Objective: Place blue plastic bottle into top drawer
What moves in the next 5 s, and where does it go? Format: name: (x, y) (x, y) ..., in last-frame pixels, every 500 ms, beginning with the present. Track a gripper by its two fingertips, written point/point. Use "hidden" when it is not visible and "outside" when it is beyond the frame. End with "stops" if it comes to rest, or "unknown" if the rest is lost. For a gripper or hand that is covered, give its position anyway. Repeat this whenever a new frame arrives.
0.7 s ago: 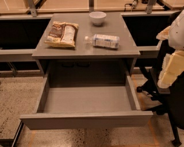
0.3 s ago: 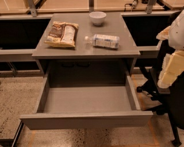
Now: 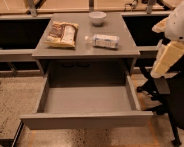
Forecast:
robot gripper: (154, 76)/(153, 29) (134, 54)/(136, 17) (125, 47)/(131, 14) (119, 47)/(129, 18) (112, 46)/(121, 22) (111, 47)/(121, 25) (109, 47)/(120, 26) (106, 47)/(117, 28) (106, 48)/(116, 32) (107, 49)/(115, 36) (110, 47)/(116, 38)

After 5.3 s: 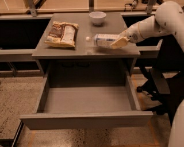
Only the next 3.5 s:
clear plastic bottle with blue and white label: (106, 40) (103, 45) (95, 58) (90, 63) (84, 78) (81, 93) (83, 103) (83, 106)
robot gripper: (112, 47)/(117, 37) (111, 53)/(116, 42) (104, 67)/(110, 57) (99, 71)/(105, 61) (93, 84)/(98, 73) (89, 98)/(93, 88) (89, 108)/(93, 99) (89, 109)/(95, 98)

